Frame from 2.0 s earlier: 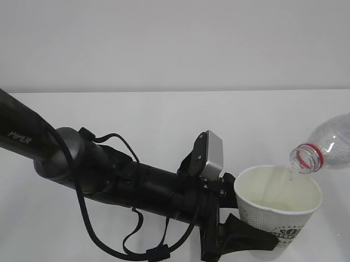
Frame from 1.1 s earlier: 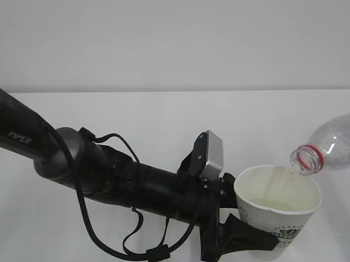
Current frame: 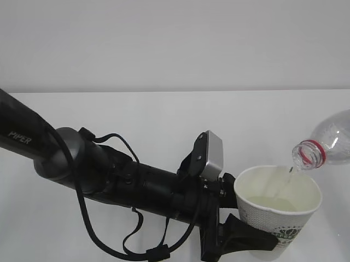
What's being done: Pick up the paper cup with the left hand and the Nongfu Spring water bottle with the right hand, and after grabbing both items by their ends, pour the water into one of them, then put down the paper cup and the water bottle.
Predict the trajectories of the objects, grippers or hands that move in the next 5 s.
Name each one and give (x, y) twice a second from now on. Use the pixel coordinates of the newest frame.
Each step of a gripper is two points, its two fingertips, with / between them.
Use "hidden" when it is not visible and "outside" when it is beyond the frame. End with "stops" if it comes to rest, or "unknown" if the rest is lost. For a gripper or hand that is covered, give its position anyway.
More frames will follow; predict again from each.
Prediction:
clear plastic water bottle: (329, 141) (329, 141) (329, 141) (329, 141) (329, 142) (329, 142) (329, 142) (329, 142) (329, 141) (329, 137) (329, 133)

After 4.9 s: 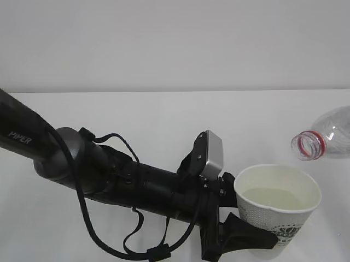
clear plastic water bottle: (329, 135) (329, 123) (333, 101) (340, 77) (345, 77) (347, 95) (346, 100) (341, 107) (337, 112) (334, 120) (332, 124)
robot's left gripper: (265, 209)/(273, 238) (265, 207)/(274, 236) (265, 204)/(274, 231) stops
robot's right gripper: outside outside outside outside (349, 113)/outside (341, 96)/outside (348, 82)/outside (338, 91)/outside (328, 104)/outside (318, 117)/(341, 118) (312, 129)/(334, 129)

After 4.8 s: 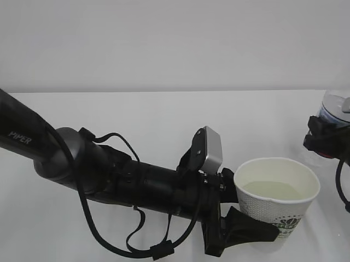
white paper cup: (275, 202) (275, 202) (275, 202) (275, 202) (275, 202) (274, 202) (273, 201) (272, 198) (271, 194) (261, 178) (232, 145)
clear plastic water bottle: (332, 123) (332, 125) (331, 126) (331, 127) (330, 128) (330, 130) (329, 130) (327, 129) stops
robot's left gripper: (265, 203)/(275, 230) (265, 203)/(275, 230) (265, 203)/(275, 230) (265, 203)/(275, 230) (265, 203)/(275, 230) (265, 203)/(275, 230) (262, 203)/(272, 231) (262, 200)/(272, 226) (260, 197)/(272, 223) (253, 187)/(267, 210) (223, 150)/(237, 165)
robot's right gripper: (314, 123)/(336, 123) (311, 130)/(333, 130) (310, 134)/(332, 134) (310, 135)/(332, 135) (306, 135)/(335, 135) (307, 128)/(338, 128) (309, 140)/(340, 140) (310, 154)/(341, 153) (310, 163)/(341, 160) (320, 160)/outside (320, 160)/outside

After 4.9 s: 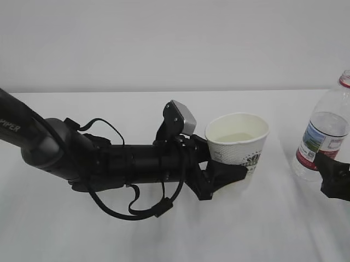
white paper cup: (237, 149) (206, 127) (179, 114) (161, 104) (148, 111) (128, 108) (103, 107) (82, 111) (68, 113) (64, 113) (65, 115)
robot's left gripper: (228, 155)/(242, 172) (199, 134)/(212, 145) (175, 122)/(187, 131) (159, 112)/(172, 119) (146, 119)/(158, 127) (127, 117)/(139, 124) (101, 113)/(115, 118) (76, 123)/(93, 125) (63, 123)/(81, 123) stops
robot's right gripper: (320, 160)/outside (320, 160)/outside (320, 160)/outside (320, 160)/outside (320, 160)/outside (320, 160)/outside (320, 159)/outside (320, 159)/outside (320, 159)/outside (320, 157)/outside (320, 153)/outside

